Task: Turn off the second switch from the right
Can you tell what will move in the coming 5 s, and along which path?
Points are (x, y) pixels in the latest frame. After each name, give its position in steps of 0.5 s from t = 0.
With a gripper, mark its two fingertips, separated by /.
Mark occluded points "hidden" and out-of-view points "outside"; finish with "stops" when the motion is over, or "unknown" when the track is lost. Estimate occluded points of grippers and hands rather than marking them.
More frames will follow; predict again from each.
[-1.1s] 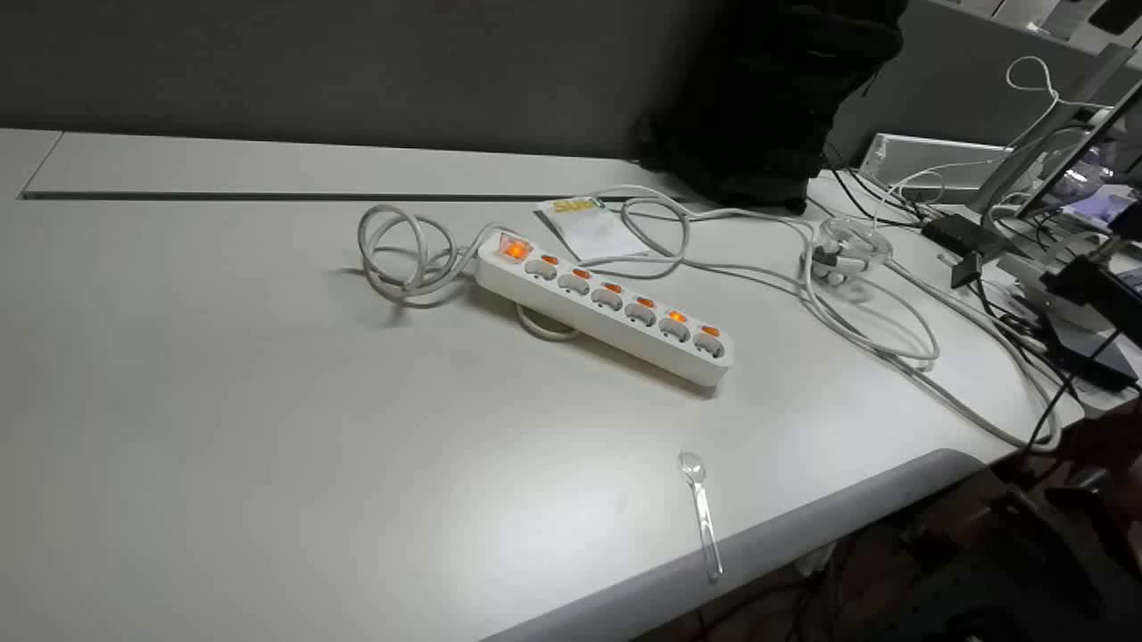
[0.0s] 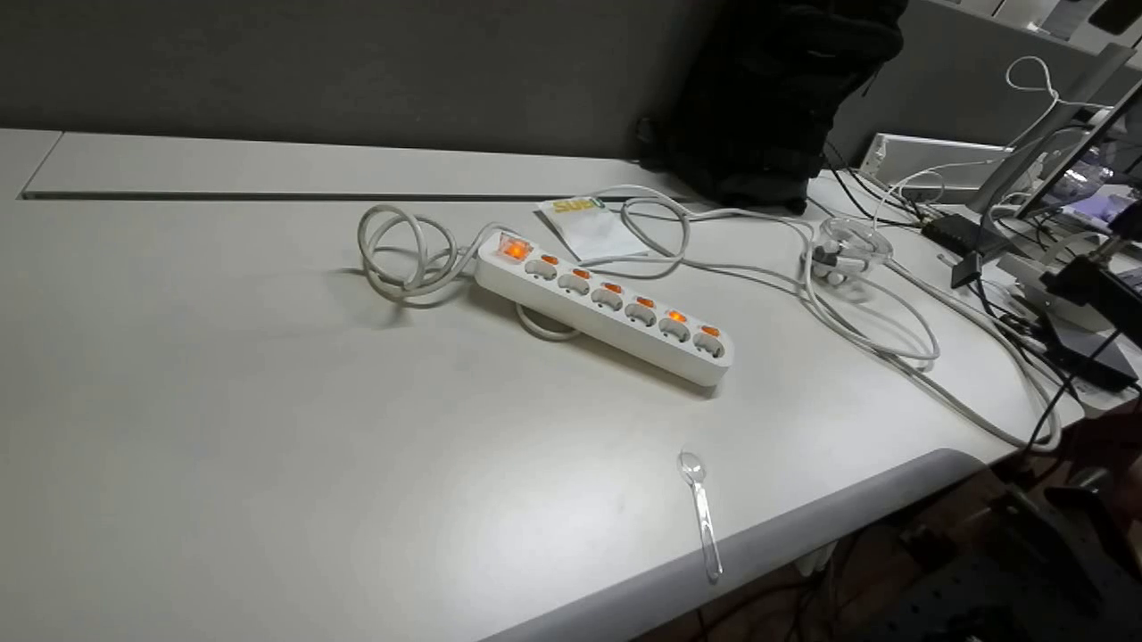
gripper: (1101, 20)/outside (1052, 30)/(1008, 4) (893, 115)/(860, 108) (808, 195)/(801, 194) (780, 257)/(779, 257) (771, 267)/(771, 267) (745, 247)/(745, 247) (733, 278)/(732, 278) (707, 301)/(707, 301) (693, 290)/(692, 290) (695, 292)/(694, 292)

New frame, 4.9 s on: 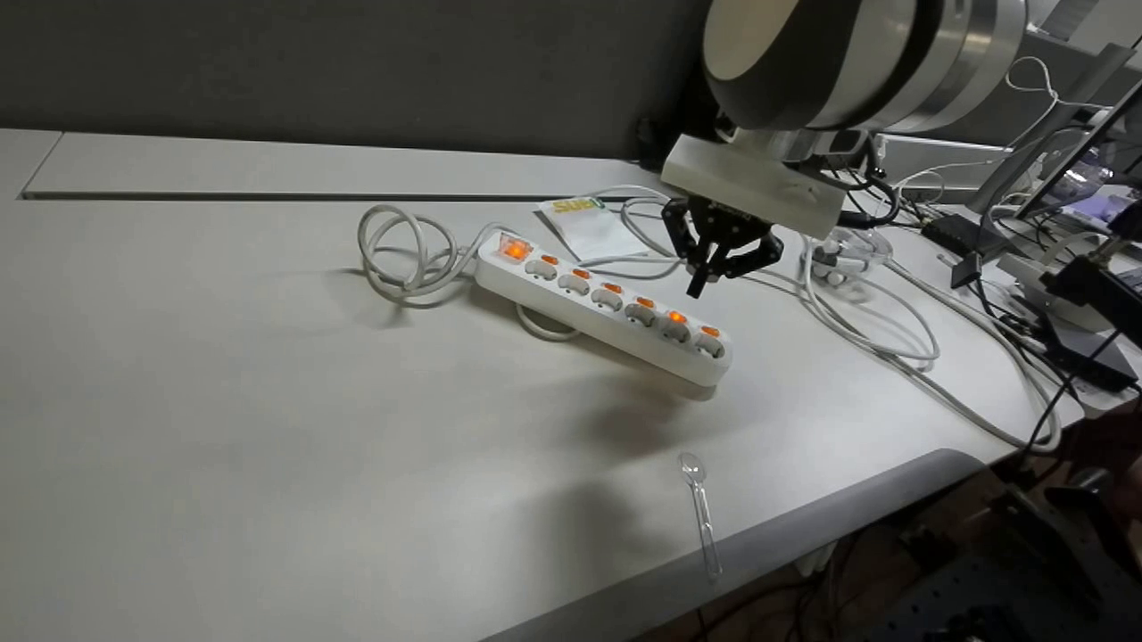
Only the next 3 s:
gripper: (696, 292)/(695, 291) (689, 293)/(688, 293) (686, 304)/(685, 304) (684, 307)/(684, 306) stops

